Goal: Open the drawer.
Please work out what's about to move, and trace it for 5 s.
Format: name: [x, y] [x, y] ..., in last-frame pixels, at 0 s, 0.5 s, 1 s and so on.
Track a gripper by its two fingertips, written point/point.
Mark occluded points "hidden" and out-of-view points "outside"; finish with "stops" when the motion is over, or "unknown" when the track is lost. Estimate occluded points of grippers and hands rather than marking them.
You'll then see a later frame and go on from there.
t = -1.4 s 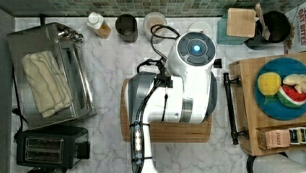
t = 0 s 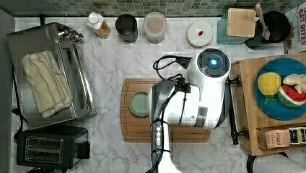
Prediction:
wooden drawer with black handle: [272, 104] [272, 104] [272, 104] [272, 104] [272, 104] [272, 104] [272, 104] [272, 104] [270, 105] [263, 105] [234, 109]
gripper: [202, 91]/[179, 89] [222, 100]/[199, 99] [234, 99]/[211, 101] [241, 94]/[218, 96] [239, 100]/[217, 102] [243, 99]/[220, 100] [242, 103]/[221, 102] [238, 105]/[217, 104] [234, 105]/[214, 103] [226, 106]/[207, 104] [194, 109]/[175, 108]

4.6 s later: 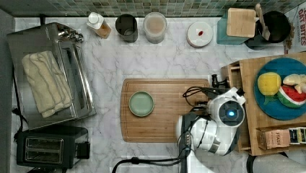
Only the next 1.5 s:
wooden drawer with black handle: [261, 106] [233, 109] [228, 110] [223, 110]
gripper: [222, 106]/[202, 104] [188, 109]/[168, 109] [183, 112]/[163, 109] [183, 112]/[163, 109]

